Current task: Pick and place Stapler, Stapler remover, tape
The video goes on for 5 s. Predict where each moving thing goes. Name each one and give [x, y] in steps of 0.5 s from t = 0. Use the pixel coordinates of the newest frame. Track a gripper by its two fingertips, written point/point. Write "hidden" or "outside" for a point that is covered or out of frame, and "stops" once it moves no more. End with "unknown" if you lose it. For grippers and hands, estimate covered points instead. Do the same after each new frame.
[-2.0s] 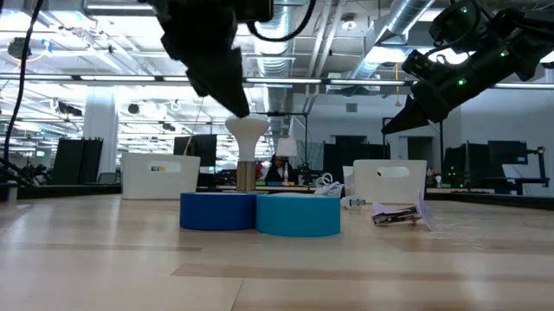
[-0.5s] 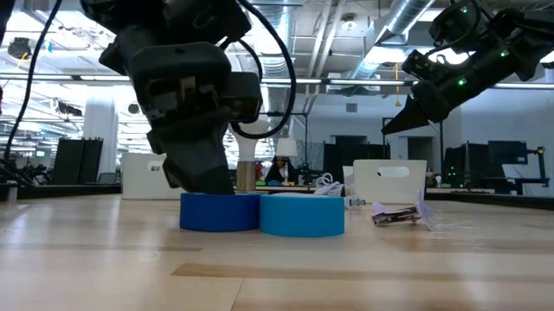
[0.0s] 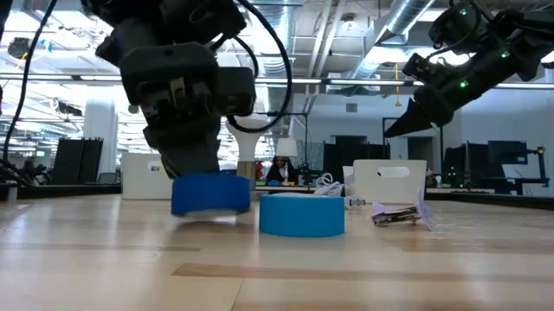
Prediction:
dark blue tape roll: [210, 195] [142, 109] hidden hidden hidden hidden hidden hidden hidden hidden hidden
robot's left gripper: [224, 207]/[224, 206] [160, 118]/[160, 118] outside outside outside outside outside outside [75, 44]/[75, 36] [130, 66]/[131, 59] [219, 97]/[219, 97]

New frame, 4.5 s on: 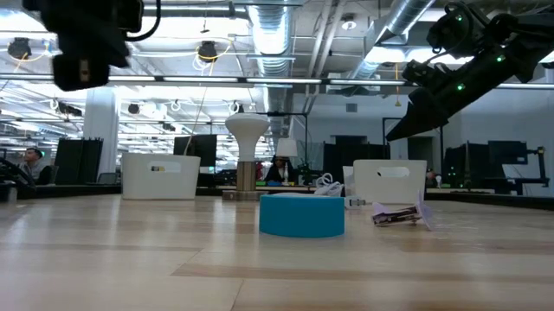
lavender stapler: [403, 213] [403, 213] [403, 213] [403, 213] [403, 213] [403, 213] [403, 213] [403, 213] [403, 213] [409, 213] [418, 213]
robot's left gripper: [124, 63]/[124, 56] [216, 89]/[216, 89] [276, 112]/[276, 112] [274, 105]/[274, 105] [257, 118]/[257, 118] [219, 91]/[219, 91] [182, 92]/[182, 92] [176, 103]/[176, 103] stops
robot's right gripper: [388, 138]/[388, 138] [388, 138]/[388, 138] [389, 139]/[389, 139] [391, 137]/[391, 137] [403, 103]/[403, 103] [425, 139]/[425, 139] [453, 151]/[453, 151] [434, 112]/[434, 112] [410, 153]/[407, 153] [428, 193]/[403, 192] [413, 186]/[411, 186]

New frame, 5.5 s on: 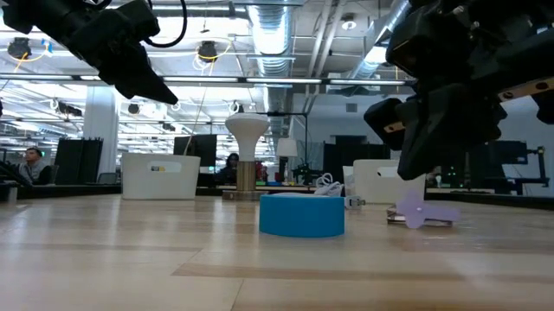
lavender stapler: [422, 213] [422, 213] [422, 213] [422, 213] [422, 213] [401, 183] [380, 153] hidden hidden hidden hidden
robot's right gripper: [407, 175]/[407, 175] [415, 181]/[405, 182] [427, 186]/[413, 188] [413, 178]/[402, 182] [418, 200]/[400, 204] [407, 199]/[406, 199] [370, 124]/[370, 124] [369, 101]/[369, 101] [370, 158]/[370, 158] [371, 173]/[371, 173] [352, 153]/[357, 152]

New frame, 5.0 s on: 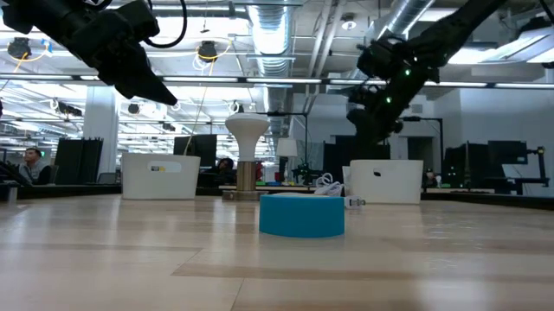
robot's left gripper: [176, 103]/[176, 103] [182, 95]/[182, 95] [216, 109]/[216, 109] [270, 117]/[270, 117] [276, 106]/[276, 105] [291, 67]/[291, 67] [297, 126]/[297, 125] [289, 150]/[296, 140] [283, 208]/[294, 203] [280, 197]/[289, 185] [285, 221]/[297, 215]
robot's right gripper: [352, 153]/[357, 152] [343, 132]/[343, 132] [367, 128]/[367, 128] [387, 88]/[387, 88] [390, 91]/[390, 91] [389, 89]/[389, 89] [390, 90]/[390, 90] [391, 92]/[391, 92] [391, 90]/[391, 90] [390, 86]/[390, 86] [390, 85]/[390, 85]

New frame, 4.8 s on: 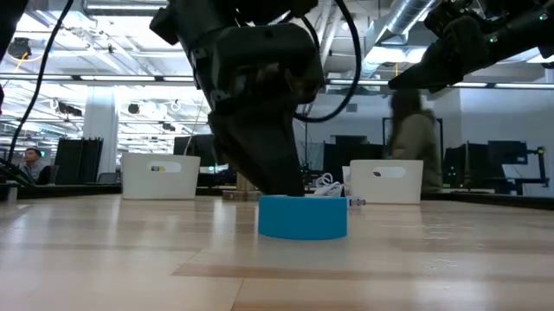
light blue tape roll: [303, 217] [295, 210] [247, 168] [138, 75] hidden hidden hidden hidden hidden hidden hidden
robot's left gripper: [283, 203]/[294, 195] [290, 219]/[296, 216] [276, 185]/[277, 185] [152, 87]/[152, 87] outside outside outside outside [77, 15]/[77, 15] outside [155, 20]/[155, 20]
robot's right gripper: [390, 86]/[390, 86] [390, 85]/[390, 85] [390, 86]/[390, 86] [390, 86]/[390, 86] [390, 86]/[390, 86] [390, 86]/[390, 86] [390, 86]/[390, 86] [390, 86]/[390, 86] [391, 84]/[391, 84] [394, 71]/[394, 71] [393, 25]/[393, 25]

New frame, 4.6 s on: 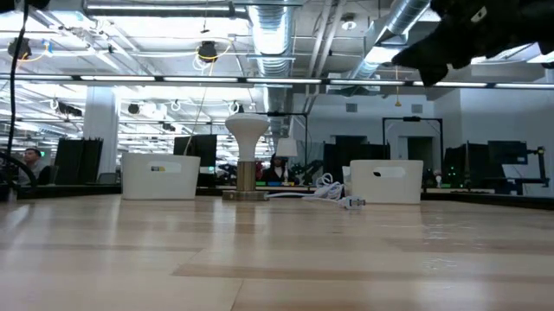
robot's left gripper: outside [169, 21]/[169, 21] [214, 32]/[214, 32] [168, 23]/[168, 23] [144, 29]/[144, 29] [141, 27]/[141, 27] [141, 27]/[141, 27] [143, 34]/[143, 34] [148, 62]/[148, 62] stops
robot's right gripper: [394, 63]/[394, 63] [390, 27]/[390, 27] [386, 42]/[386, 42] [407, 29]/[407, 29] [417, 31]/[417, 31] [439, 21]/[439, 21] outside [448, 22]/[448, 22] [430, 51]/[430, 51] [422, 87]/[422, 87] [424, 89]/[424, 89]

